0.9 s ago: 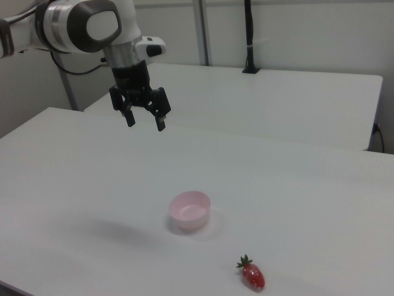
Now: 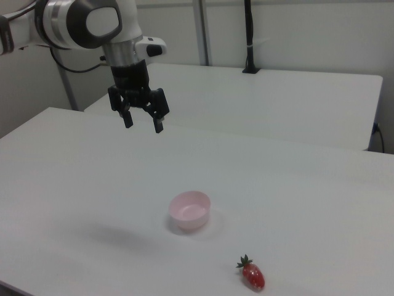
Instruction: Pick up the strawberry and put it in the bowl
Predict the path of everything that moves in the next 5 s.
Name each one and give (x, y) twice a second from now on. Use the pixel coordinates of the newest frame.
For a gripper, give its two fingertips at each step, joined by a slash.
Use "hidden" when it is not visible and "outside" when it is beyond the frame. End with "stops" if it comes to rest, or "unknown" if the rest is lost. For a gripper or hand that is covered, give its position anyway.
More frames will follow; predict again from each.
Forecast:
red strawberry: (252, 274) (252, 274) (252, 274) (252, 274) (252, 274) (252, 274) (251, 261) (250, 241) (240, 219) (201, 195) (182, 187)
gripper: (159, 132)/(132, 127) (169, 135)/(139, 131) (226, 182)/(190, 188) (252, 224)/(220, 238) (265, 255)/(239, 269) (260, 265)/(241, 276) (258, 268)/(244, 276) (261, 265)/(248, 273) (248, 203)/(233, 209) (179, 165)/(166, 169) (192, 193)/(178, 197)

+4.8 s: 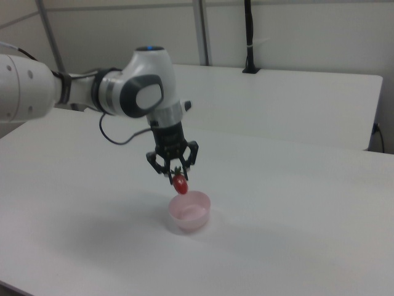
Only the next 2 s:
red strawberry: (180, 182) (184, 194) (188, 205) (190, 212) (190, 212)
gripper: (185, 179)/(172, 182) (200, 196)/(172, 202) (183, 161)/(153, 158) (153, 123)/(127, 118) (152, 126)/(127, 121)

